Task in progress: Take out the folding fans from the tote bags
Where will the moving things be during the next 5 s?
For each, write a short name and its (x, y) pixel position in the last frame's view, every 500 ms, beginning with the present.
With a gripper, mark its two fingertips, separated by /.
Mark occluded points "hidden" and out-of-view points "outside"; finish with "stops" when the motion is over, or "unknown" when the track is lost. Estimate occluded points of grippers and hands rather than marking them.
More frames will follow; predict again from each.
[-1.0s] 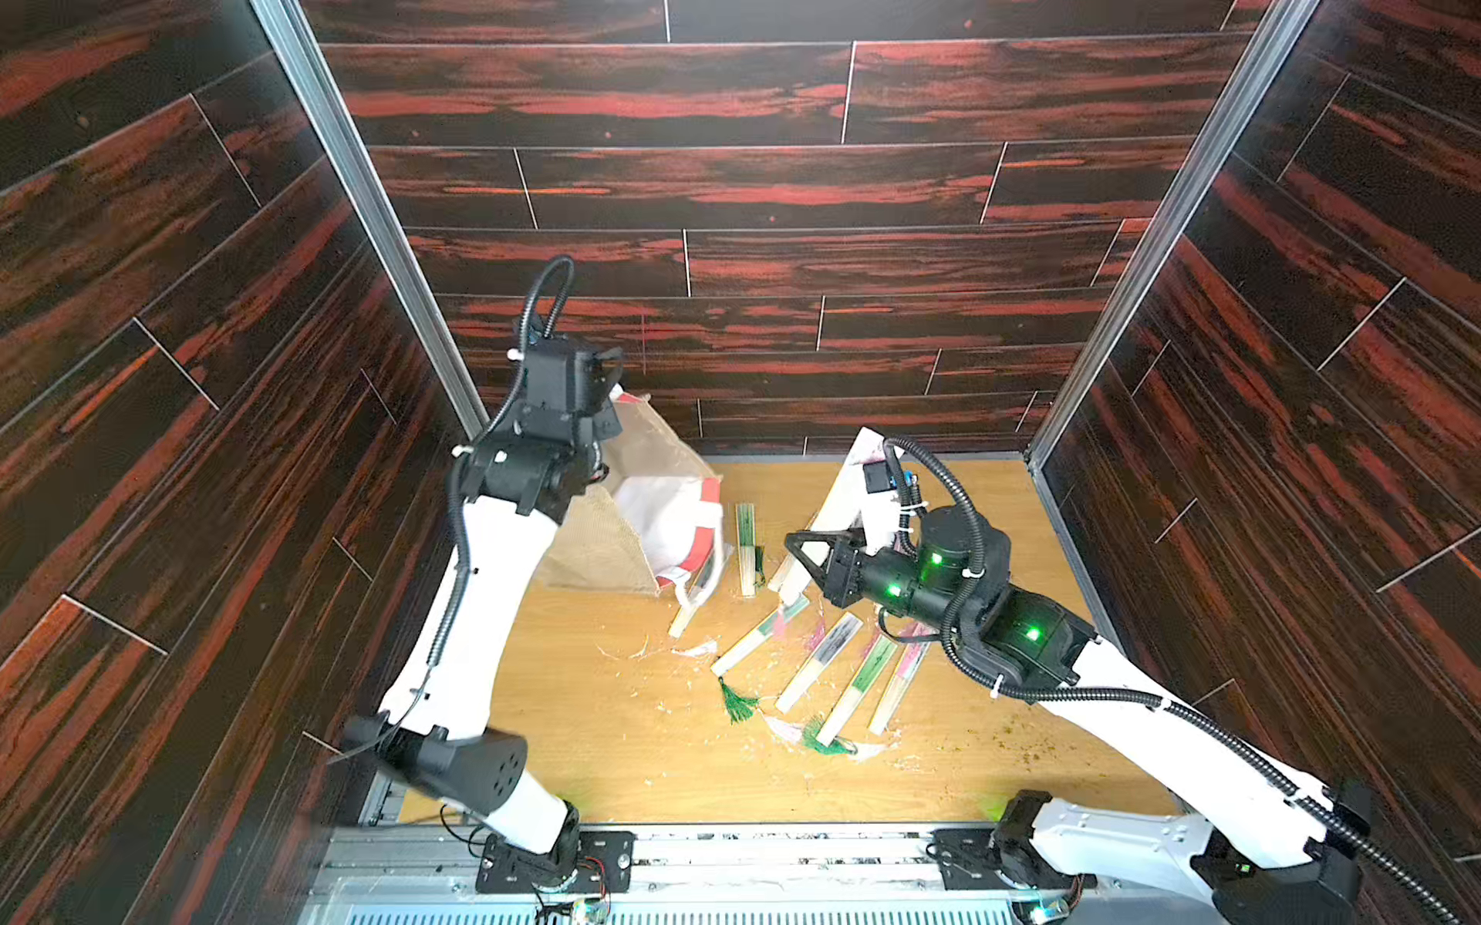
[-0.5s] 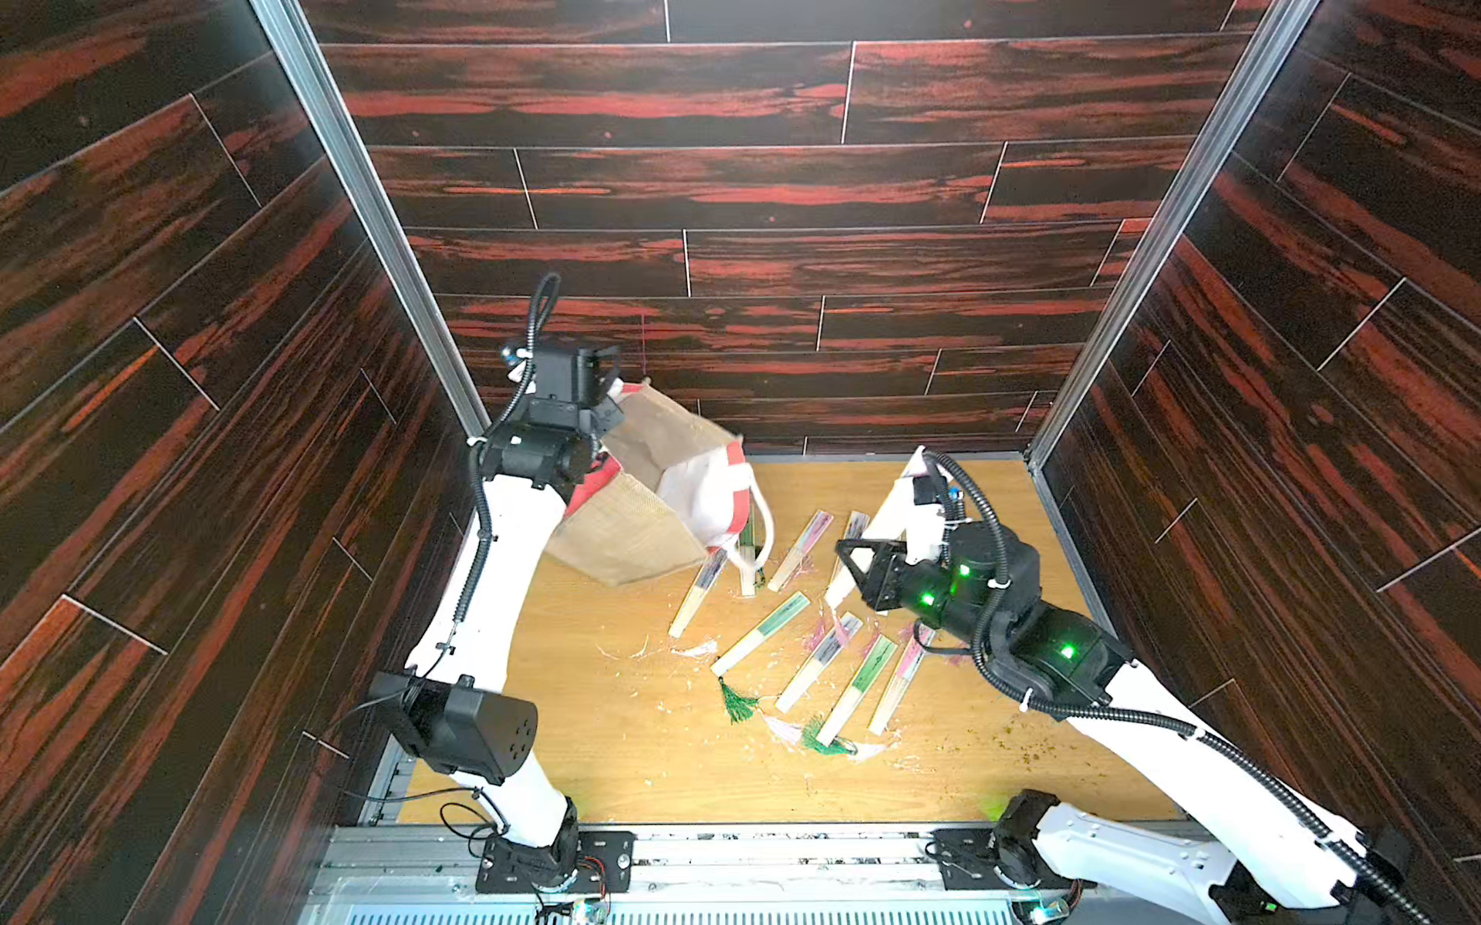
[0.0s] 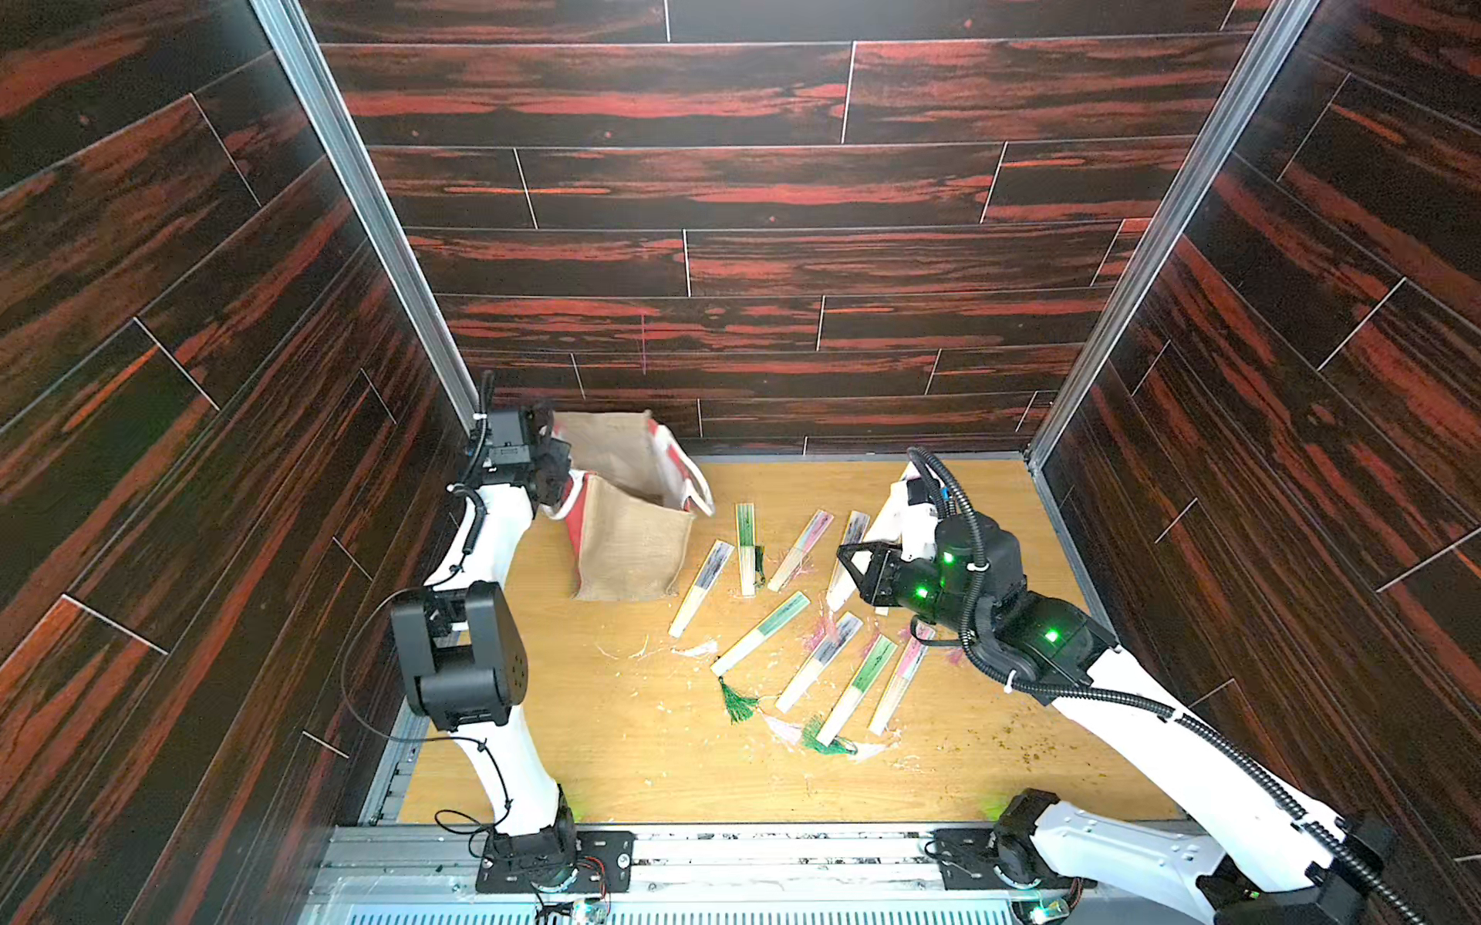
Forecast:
pink folding fan: (875, 536) (827, 550) (764, 587) (691, 632) (655, 666) (646, 678) (641, 679) (635, 680) stops
robot's left gripper: (562, 462)/(562, 460) (534, 465)/(536, 452) (469, 474)/(485, 427) (450, 527)/(482, 469) (435, 534)/(476, 477) (438, 538)/(481, 482) (444, 542)/(485, 487) (446, 541)/(488, 487) (447, 541)/(488, 487) (428, 565)/(476, 509) (429, 612)/(476, 555)
robot's right gripper: (838, 552)/(846, 552) (796, 568)/(803, 569) (727, 615)/(734, 615) (648, 667)/(654, 666) (643, 700)/(649, 696) (645, 711)/(651, 706) (638, 707)/(644, 702) (637, 704)/(649, 696) (656, 689)/(672, 678) (709, 662)/(731, 645) (853, 580)/(918, 577)

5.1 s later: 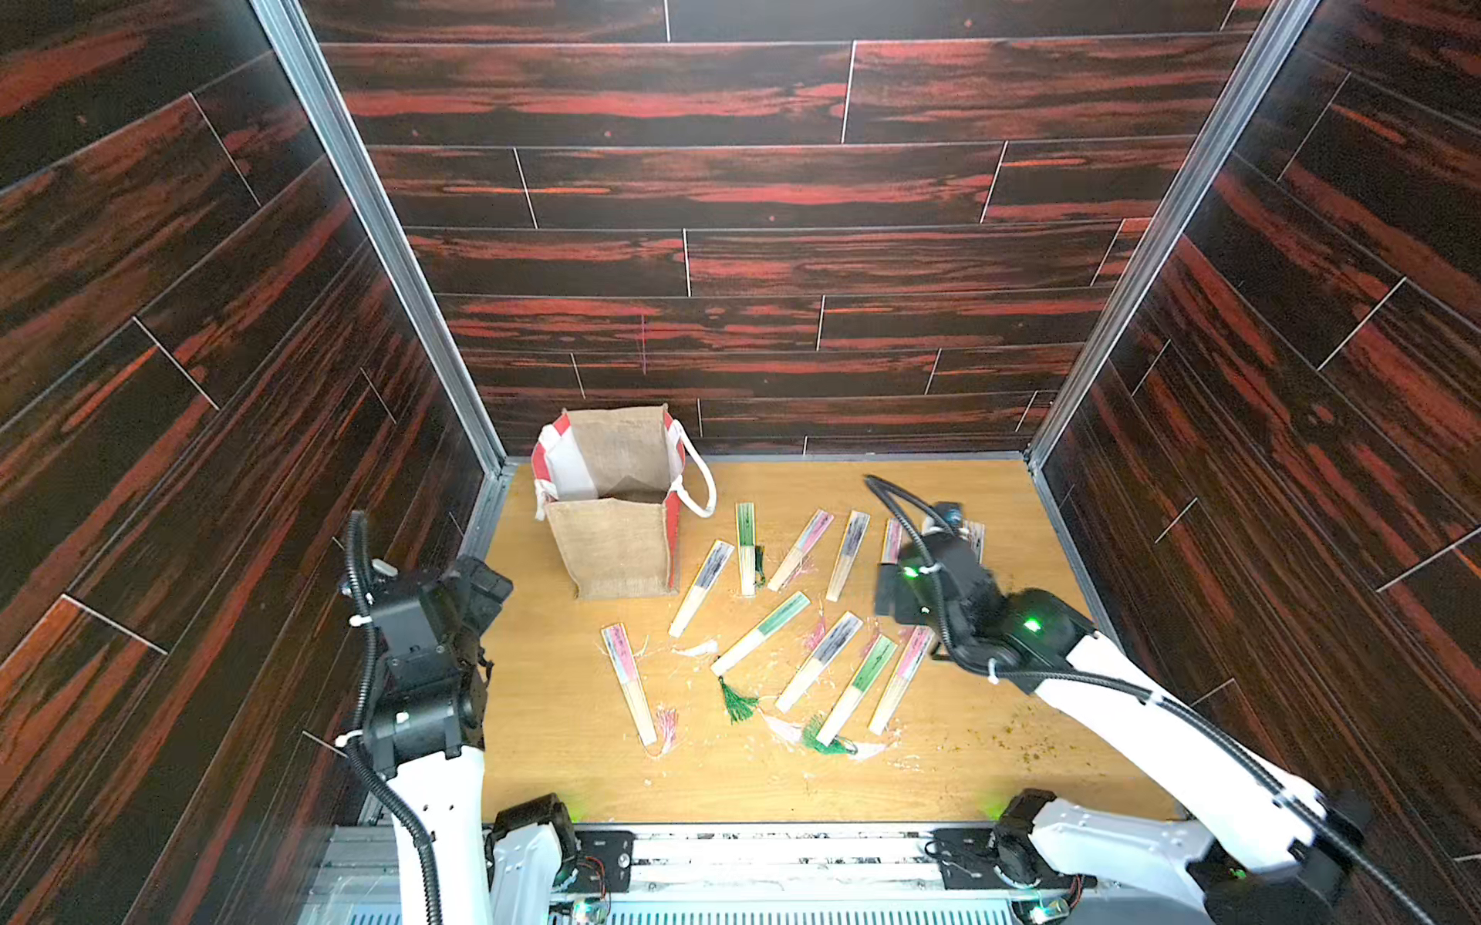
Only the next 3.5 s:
robot's left gripper: (433, 621)/(478, 564) (424, 656)/(467, 597) (448, 662)/(498, 616) (489, 636)/(546, 609) (524, 623)/(579, 607) (533, 605)/(586, 590) (532, 587)/(586, 572) (532, 589)/(586, 574)
robot's right gripper: (885, 576)/(953, 580) (978, 579)/(1048, 601) (985, 585)/(1051, 605) (978, 576)/(1042, 594) (985, 572)/(1048, 592) (989, 575)/(1050, 595) (984, 581)/(1041, 597) (961, 565)/(1014, 569)

